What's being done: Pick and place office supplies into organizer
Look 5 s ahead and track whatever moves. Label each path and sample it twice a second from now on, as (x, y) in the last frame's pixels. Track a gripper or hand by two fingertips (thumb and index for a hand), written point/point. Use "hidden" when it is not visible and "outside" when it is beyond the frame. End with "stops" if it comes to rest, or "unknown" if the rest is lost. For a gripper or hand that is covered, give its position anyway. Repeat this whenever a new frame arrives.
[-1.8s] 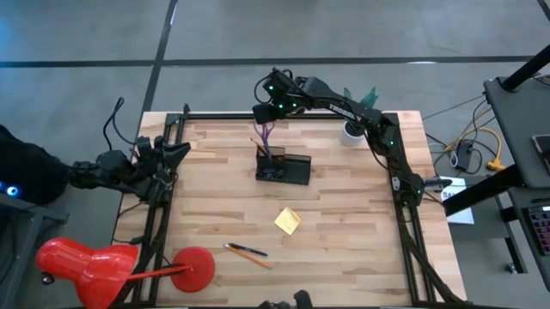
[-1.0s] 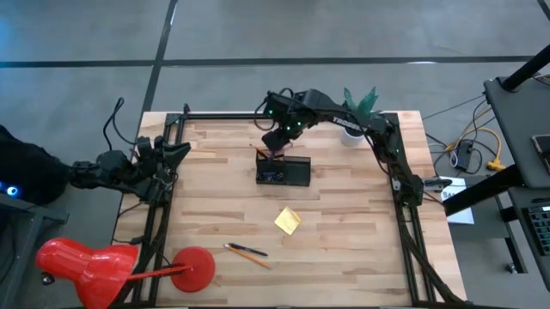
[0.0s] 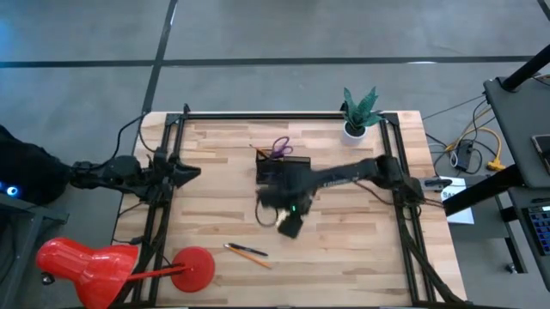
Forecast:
yellow sticky note pad: (288, 221) (288, 221) (288, 221) (289, 221) (288, 220) (287, 214) (293, 192) (297, 173) hidden hidden hidden
robot's left gripper: (200, 169)/(200, 171) (201, 173)/(200, 175) (200, 167)/(200, 169) (200, 164)/(200, 165) (199, 163)/(199, 164) (200, 162)/(200, 164) (200, 162)/(200, 164) (199, 160)/(199, 161) (198, 158)/(198, 159) (198, 158)/(198, 159) (202, 168)/(202, 170)
robot's right gripper: (297, 221)/(300, 213) (295, 221)/(299, 214) (294, 219)/(298, 212) (293, 218)/(296, 213) (295, 216)/(295, 216) (291, 208)/(291, 208) (304, 162)/(304, 162) (299, 162)/(299, 162) (296, 168)/(296, 167) (296, 182)/(297, 173) (265, 235)/(266, 224)

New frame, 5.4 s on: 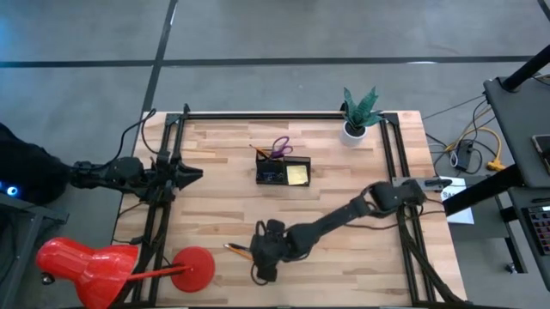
black pen: (248, 250) (248, 250) (248, 248) (250, 228) (254, 184) (253, 152) (250, 140) stops
human hand on the right: outside outside outside outside outside (17, 21)/(16, 32) (58, 33)/(62, 42) (164, 26)/(171, 33) (260, 48)/(261, 57) (373, 51)/(370, 60) (491, 34)/(486, 42)
robot's left gripper: (203, 172)/(202, 174) (203, 171)/(202, 174) (204, 172)/(203, 174) (204, 172)/(203, 174) (203, 172)/(203, 174) (202, 171)/(202, 173) (204, 169)/(204, 172) (214, 148)/(215, 150) (232, 136)/(233, 138) (239, 133)/(240, 135) (242, 124)/(243, 128)
robot's right gripper: (258, 257)/(260, 246) (257, 258)/(259, 248) (262, 251)/(263, 248) (255, 243)/(255, 243) (263, 202)/(263, 202) (264, 152)/(264, 152) (259, 153)/(259, 153) (265, 147)/(265, 147) (268, 150)/(268, 150) (265, 147)/(266, 146) (262, 147)/(263, 146)

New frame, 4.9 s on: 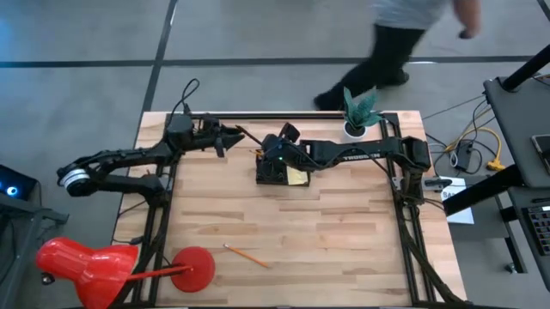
black pen: (252, 137) (253, 140) (254, 143) (255, 146) (256, 150) (258, 152) (260, 155) stops
human hand on the right: (477, 28)/(473, 36) (529, 51)/(521, 58) outside outside outside outside outside outside outside outside outside
robot's left gripper: (241, 128)/(242, 133) (248, 122)/(248, 126) (248, 127)/(248, 128) (248, 130)/(248, 131) (249, 136)/(249, 137) (257, 143)/(257, 144) (265, 149)/(265, 150) (261, 140)/(263, 148) (235, 140)/(237, 152) (219, 167)/(218, 178) (215, 200)/(214, 200)
robot's right gripper: (263, 146)/(264, 145) (262, 147)/(263, 146) (265, 147)/(266, 145) (279, 154)/(284, 146) (268, 153)/(273, 145) (270, 131)/(277, 123) (275, 135)/(283, 128) (276, 136)/(284, 129) (275, 184)/(278, 176) (271, 240)/(272, 231) (269, 270)/(270, 265)

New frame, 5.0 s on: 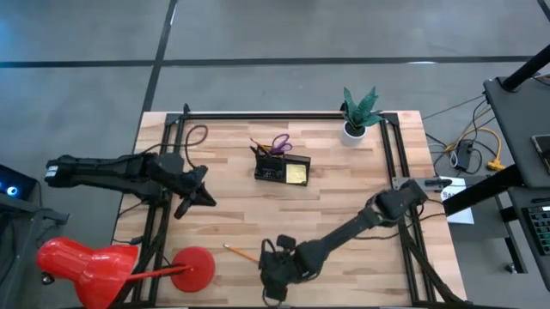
robot's left gripper: (214, 201)/(214, 202) (220, 218)/(220, 218) (224, 229)/(224, 229) (225, 234)/(225, 234) (224, 237)/(224, 237) stops
robot's right gripper: (270, 270)/(271, 266) (271, 269)/(272, 268) (268, 268)/(268, 267) (268, 268)/(269, 264) (268, 267)/(268, 266) (268, 263)/(268, 263) (264, 261)/(264, 261) stops

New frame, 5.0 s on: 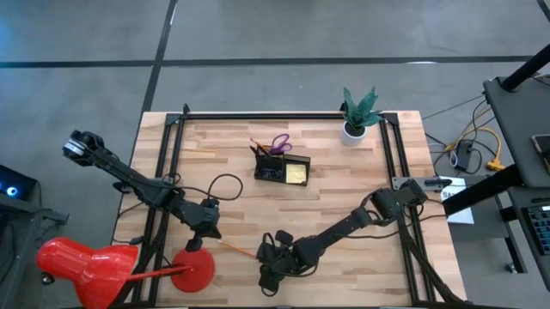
orange pencil: (242, 251) (241, 249) (236, 246) (236, 246) (239, 241) (244, 208) (249, 157) (256, 142) (261, 148) hidden hidden
robot's left gripper: (222, 239)/(222, 239) (220, 239)/(220, 239) (223, 236)/(221, 242) (224, 239)/(222, 246) (224, 240)/(224, 240) (221, 204)/(221, 204) (220, 141)/(220, 142) (232, 125)/(232, 125) (239, 131)/(239, 131) (247, 137)/(247, 137) (254, 143)/(253, 145)
robot's right gripper: (264, 260)/(264, 259) (265, 259)/(265, 259) (265, 259)/(265, 258) (264, 258)/(264, 258) (264, 259)/(264, 258) (279, 235)/(279, 235) (288, 239)/(289, 239) (286, 231)/(286, 231) stops

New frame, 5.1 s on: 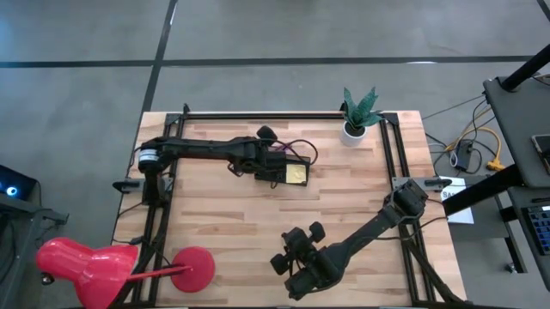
robot's left gripper: (254, 143)/(252, 145) (250, 153)/(249, 157) (231, 183)/(230, 189) (227, 205)/(225, 209) (207, 176)/(206, 180) (193, 162)/(193, 165) (197, 157)/(198, 160) (213, 168)/(213, 171) (218, 173)/(219, 176) stops
robot's right gripper: (283, 234)/(283, 234) (286, 234)/(286, 234) (288, 232)/(288, 232) (274, 244)/(274, 244) (306, 197)/(306, 197) (330, 172)/(330, 172) (340, 168)/(340, 168) (346, 166)/(346, 166) stops

